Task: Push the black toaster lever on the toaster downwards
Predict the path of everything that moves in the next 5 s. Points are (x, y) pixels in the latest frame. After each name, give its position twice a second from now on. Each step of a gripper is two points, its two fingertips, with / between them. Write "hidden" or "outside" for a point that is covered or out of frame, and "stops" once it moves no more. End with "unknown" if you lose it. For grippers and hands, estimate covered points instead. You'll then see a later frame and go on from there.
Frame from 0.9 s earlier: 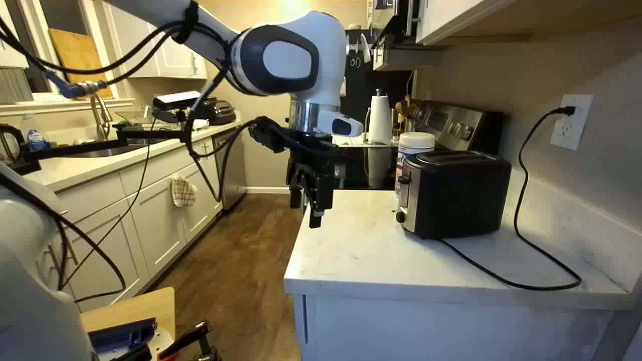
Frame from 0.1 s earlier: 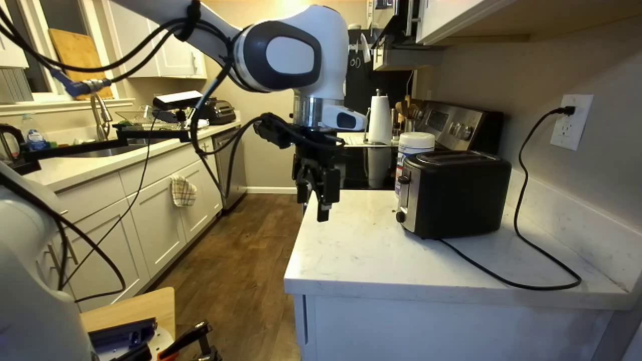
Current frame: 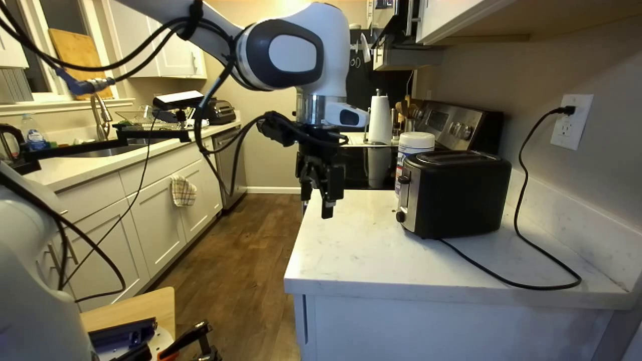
black toaster lever: (403, 179) (403, 179) (403, 179) (403, 179) (403, 179) (403, 179) (403, 181) (403, 186) (402, 194) (402, 198) (401, 202)
black robot gripper: (327, 217)/(305, 200) (362, 191)/(338, 179) (390, 173)/(364, 166) (393, 172)/(375, 166) (396, 170)/(385, 166) (399, 169)/(394, 167) (402, 175)/(398, 173) (404, 184)/(400, 182) (404, 192)/(400, 190) (404, 196)/(400, 194) (403, 200)/(399, 198)

